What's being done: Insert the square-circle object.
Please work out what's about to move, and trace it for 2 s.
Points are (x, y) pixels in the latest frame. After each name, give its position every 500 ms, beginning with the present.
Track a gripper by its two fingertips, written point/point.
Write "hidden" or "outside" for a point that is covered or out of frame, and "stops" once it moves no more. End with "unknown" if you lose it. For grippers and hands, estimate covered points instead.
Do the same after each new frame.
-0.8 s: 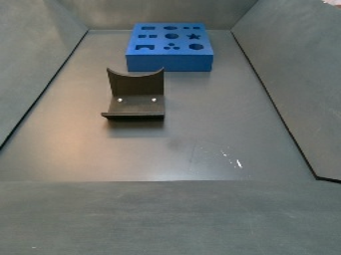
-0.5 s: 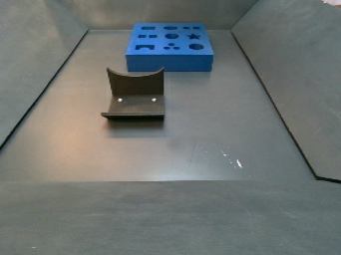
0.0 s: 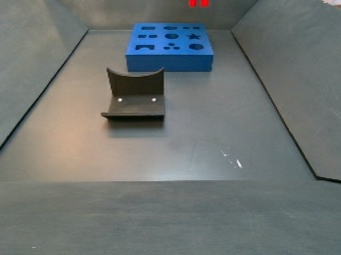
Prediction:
red square-circle peg: (199, 1) (197, 6) (194, 11) (194, 17) (196, 21)
robot gripper: outside outside (184, 8)/(205, 7) (183, 18)/(204, 17) (185, 23)/(205, 22)

